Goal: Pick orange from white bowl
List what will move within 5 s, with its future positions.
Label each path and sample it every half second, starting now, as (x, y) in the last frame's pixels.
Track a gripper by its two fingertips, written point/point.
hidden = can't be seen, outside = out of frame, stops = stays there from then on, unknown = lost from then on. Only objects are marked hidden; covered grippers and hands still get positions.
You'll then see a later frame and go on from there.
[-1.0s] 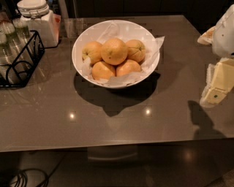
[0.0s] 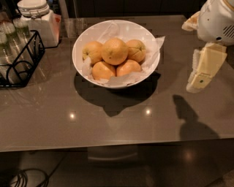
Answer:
robot gripper: (190, 90)/(183, 27) (170, 71)/(161, 11) (157, 61)/(147, 3) (147, 59)/(138, 7) (136, 58)/(129, 11) (126, 58)/(120, 17) (116, 62)/(110, 26) (110, 65)/(105, 35) (106, 61)/(103, 40) stops

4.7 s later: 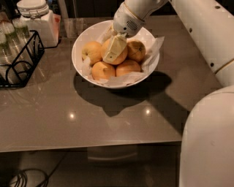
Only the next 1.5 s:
orange: (114, 51) (114, 51) (116, 50) (121, 45)
robot gripper: (106, 61)/(103, 40) (106, 61)/(103, 40) (107, 59)/(105, 38) (114, 55)/(110, 32)

